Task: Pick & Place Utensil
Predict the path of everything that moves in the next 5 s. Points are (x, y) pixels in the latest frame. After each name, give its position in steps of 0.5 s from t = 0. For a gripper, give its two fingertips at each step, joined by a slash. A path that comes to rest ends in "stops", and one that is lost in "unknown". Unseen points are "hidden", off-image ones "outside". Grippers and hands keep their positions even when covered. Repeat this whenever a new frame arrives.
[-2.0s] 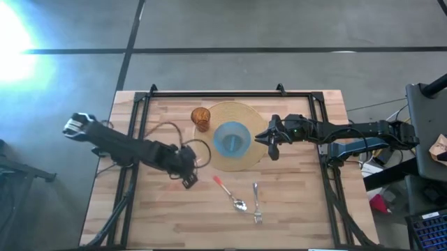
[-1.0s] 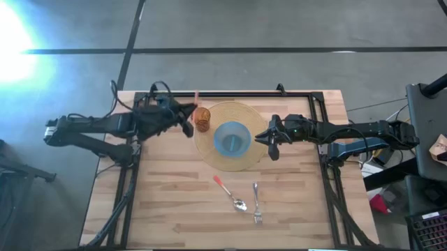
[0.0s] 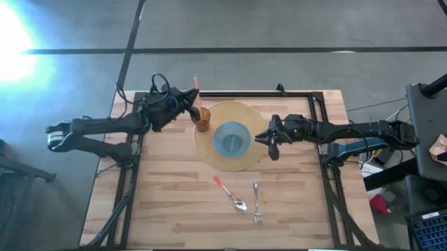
orange straw: (198, 98) (196, 101) (193, 104) (194, 105) (196, 107) (196, 108) (195, 107) stops
robot's left gripper: (197, 88)/(198, 88) (196, 94)/(196, 94) (192, 96)/(192, 96) (191, 97)/(192, 97) (194, 99)/(195, 99) (194, 99)/(195, 99) (192, 100)/(196, 101) (191, 102)/(197, 105) stops

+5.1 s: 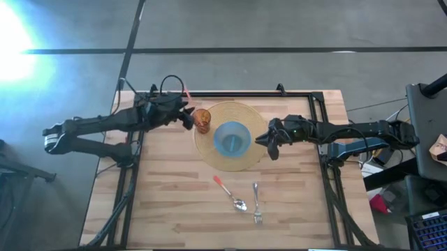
silver fork: (257, 204) (257, 204) (257, 204) (257, 204) (257, 204) (257, 204) (257, 204) (259, 202) (265, 199) (267, 199) (265, 189)
robot's left gripper: (188, 102)/(194, 106) (193, 116)/(197, 122) (194, 124)/(197, 131) (193, 124)/(196, 132) (192, 125)/(195, 133) (192, 125)/(195, 133) (192, 126)/(195, 133) (192, 126)/(195, 133) (190, 130)/(193, 137) (190, 131)/(193, 138) (196, 135)/(199, 143)
robot's right gripper: (255, 142)/(255, 140) (254, 159)/(254, 158) (257, 168)/(257, 166) (257, 186)/(258, 184) (255, 196)/(257, 194) (252, 202)/(257, 196) (257, 201)/(262, 196) (257, 202)/(262, 197) (262, 198)/(263, 198) (265, 197)/(265, 197) (261, 191)/(261, 191)

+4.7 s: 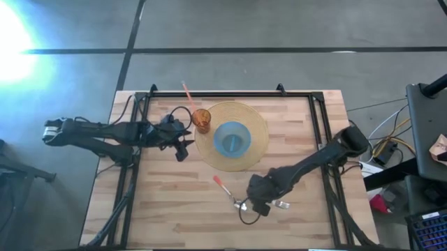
silver fork: (268, 199) (263, 181) (258, 149) (248, 131) (238, 127) (231, 127) (229, 127) (228, 129) (229, 131) stops
robot's left gripper: (191, 133)/(194, 140) (201, 138)/(203, 146) (205, 138)/(206, 146) (206, 146)/(205, 155) stops
robot's right gripper: (264, 197)/(264, 197) (260, 182)/(260, 182) (255, 147)/(255, 147) (248, 127)/(248, 127) (234, 123)/(234, 123) (233, 117)/(233, 116) (226, 121)/(226, 121) (226, 124)/(226, 124) (227, 129)/(227, 128) stops

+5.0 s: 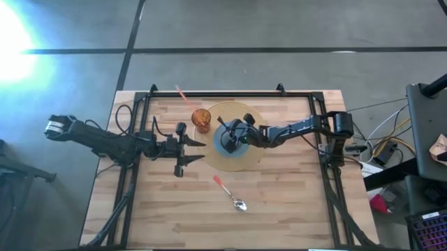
robot's right gripper: (226, 129)/(226, 129) (227, 129)/(227, 129) (227, 129)/(227, 129) (227, 129)/(227, 129) (227, 130)/(227, 130) (227, 131)/(228, 130) (227, 131)/(228, 130) (234, 134)/(235, 132) (236, 155)/(237, 153) (236, 172)/(237, 169) (231, 189)/(233, 183)

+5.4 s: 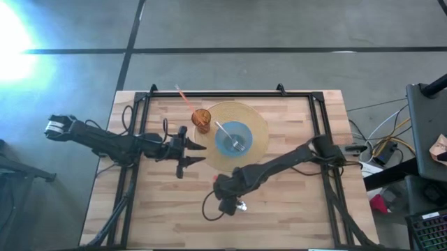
spoon with red handle: (230, 195) (230, 195) (231, 194) (232, 191) (234, 189) (236, 182) (241, 172) (256, 151) (258, 146) (248, 149) (239, 149)
robot's left gripper: (206, 148)/(205, 157) (205, 149)/(205, 158) (205, 149)/(205, 158) (205, 149)/(205, 158) (205, 149)/(205, 158) (205, 149)/(205, 158) (205, 148)/(205, 157) (205, 144)/(206, 152) (205, 140)/(206, 148) (212, 139)/(213, 147) (223, 140)/(224, 149)
robot's right gripper: (226, 200)/(229, 193) (227, 198)/(230, 192) (228, 195)/(231, 189) (231, 189)/(232, 187) (232, 189)/(232, 189) (236, 185)/(236, 185) (241, 173)/(241, 172) (257, 151)/(257, 151) (254, 145)/(254, 145) (243, 146)/(244, 145) (234, 144)/(234, 143)

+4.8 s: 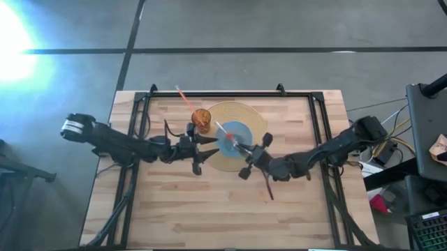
spoon with red handle: (242, 150) (235, 147) (231, 145) (232, 146) (232, 145) (234, 145) (235, 148) (234, 155) stops
robot's left gripper: (217, 140)/(219, 148) (224, 135)/(228, 143) (225, 135)/(228, 142) (226, 139)/(226, 139) (227, 140)/(227, 140) (226, 140)/(226, 140) (232, 147)/(232, 147) (234, 154)/(234, 154) (235, 157)/(235, 157) stops
robot's right gripper: (237, 144)/(237, 144) (229, 144)/(230, 143) (228, 141)/(228, 141) (228, 141)/(228, 141) (227, 143)/(230, 140) (230, 150)/(235, 144) (233, 156)/(236, 149) (234, 162)/(235, 154) (232, 164)/(233, 156) (230, 162)/(231, 155) (230, 158)/(230, 155)

